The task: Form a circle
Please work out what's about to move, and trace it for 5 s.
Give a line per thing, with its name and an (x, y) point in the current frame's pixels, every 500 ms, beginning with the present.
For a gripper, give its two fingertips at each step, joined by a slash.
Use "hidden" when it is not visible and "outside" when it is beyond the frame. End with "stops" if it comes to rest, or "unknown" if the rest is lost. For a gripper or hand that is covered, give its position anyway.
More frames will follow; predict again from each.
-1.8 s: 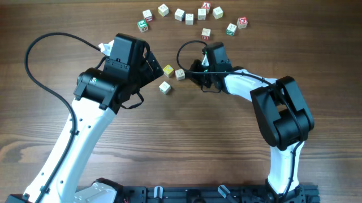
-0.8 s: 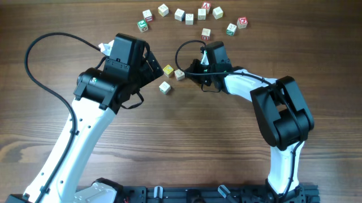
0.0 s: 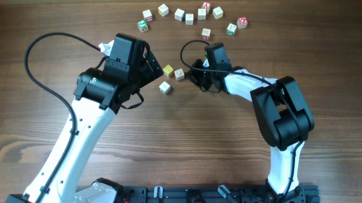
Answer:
robot's left gripper: (127, 80)/(154, 64) (127, 80)/(154, 64) (127, 80)/(154, 64) (127, 80)/(154, 64) (127, 80)/(154, 64) (128, 73)/(155, 57) (131, 57)/(155, 38) (157, 57)/(157, 57) (167, 53)/(167, 53) (170, 57)/(170, 57) (167, 57)/(167, 57)
robot's right gripper: (185, 76)/(186, 76) (185, 76)/(185, 76) (185, 76)/(185, 76) (185, 77)/(185, 77) (186, 75)/(186, 76) (214, 66)/(214, 67) (220, 66)/(220, 66) stops

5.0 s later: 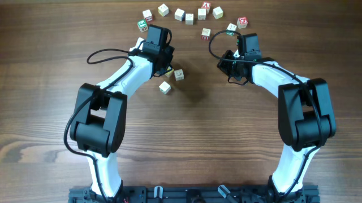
robot's left gripper: (167, 57)/(167, 57) (169, 57)/(169, 57) (171, 62)/(171, 62) (171, 63)/(171, 63) (171, 64)/(171, 64) (171, 63)/(171, 63) (162, 61)/(162, 61) (166, 64)/(166, 64) (151, 62)/(151, 62) (143, 82)/(165, 72) (150, 90)/(174, 96)

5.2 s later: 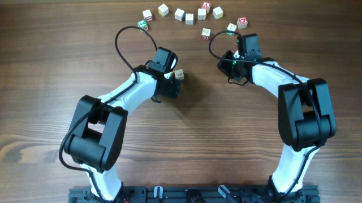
robot's left gripper: (154, 83)/(173, 90) (160, 89)/(164, 91) (162, 91)/(167, 93) (164, 88)/(170, 89) (166, 87)/(173, 89) (166, 87)/(173, 89) (164, 88)/(173, 89) (162, 88)/(175, 90) (159, 80)/(184, 83) (130, 69)/(152, 57) (143, 82)/(144, 82)

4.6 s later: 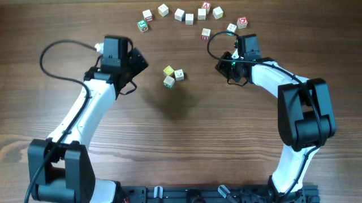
robot's left gripper: (126, 72)/(141, 61) (147, 82)/(147, 82) (160, 80)/(160, 80) (160, 81)/(160, 81) (161, 77)/(161, 77) (164, 76)/(164, 76) stops

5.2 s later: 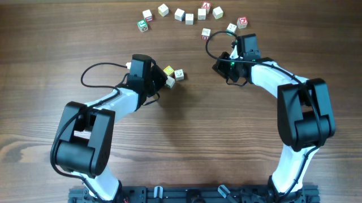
robot's left gripper: (164, 77)/(164, 77) (157, 80)/(157, 80) (161, 90)/(161, 90) (169, 92)/(169, 92) (169, 91)/(169, 91) (170, 90)/(170, 90) (170, 90)/(170, 90) (167, 105)/(167, 105) (145, 88)/(145, 88) (148, 84)/(148, 84) (157, 74)/(157, 74)
robot's right gripper: (213, 67)/(213, 68) (206, 70)/(206, 70) (206, 70)/(206, 71) (206, 70)/(206, 71) (206, 70)/(206, 70) (206, 70)/(206, 70) (206, 70)/(206, 70) (201, 71)/(201, 71) (193, 72)/(193, 72) stops

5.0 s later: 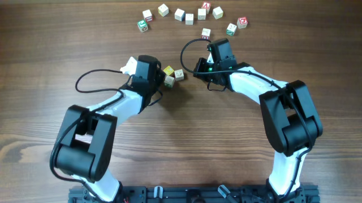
robot's left gripper: (157, 74)/(157, 74) (162, 76)/(162, 76) (164, 77)/(164, 77) (164, 77)/(164, 77) (165, 77)/(165, 77) (165, 77)/(165, 77) (165, 77)/(165, 77) (165, 77)/(165, 77) (165, 77)/(165, 77) (165, 77)/(165, 77) (161, 75)/(161, 75)
robot's right gripper: (195, 71)/(195, 71) (195, 71)/(195, 71) (195, 71)/(195, 71) (195, 71)/(195, 71) (195, 71)/(195, 71) (193, 70)/(193, 70) (187, 72)/(187, 72) (186, 73)/(186, 74) stops

